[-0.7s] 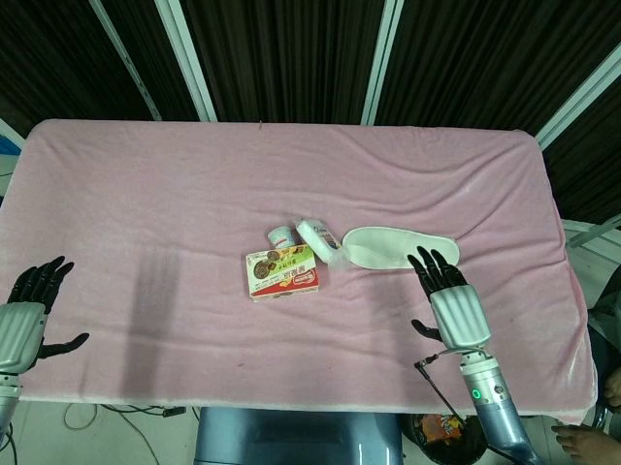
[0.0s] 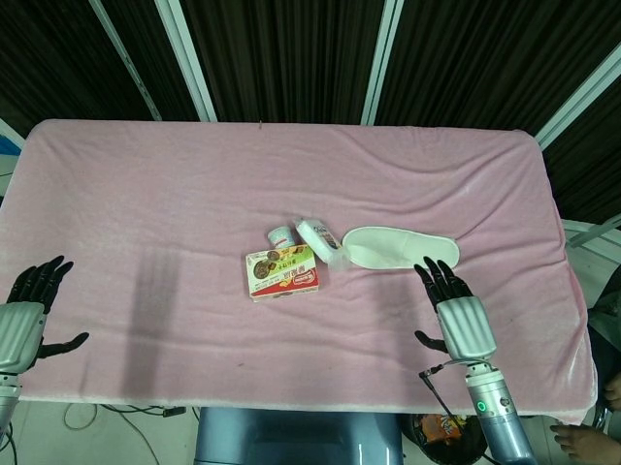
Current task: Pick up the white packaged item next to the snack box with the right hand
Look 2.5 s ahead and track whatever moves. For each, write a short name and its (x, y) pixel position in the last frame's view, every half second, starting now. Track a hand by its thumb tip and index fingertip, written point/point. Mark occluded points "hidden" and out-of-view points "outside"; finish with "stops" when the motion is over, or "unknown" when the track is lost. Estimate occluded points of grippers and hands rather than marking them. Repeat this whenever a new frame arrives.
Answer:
white packaged item: (321, 242) (321, 242) (321, 242) (324, 241) (325, 233) (323, 225)
right robot hand: (415, 332)/(414, 265) (372, 303)/(369, 236) (333, 277)/(332, 212) (320, 260)/(321, 213) (324, 245)/(326, 220) (321, 237)/(325, 211)

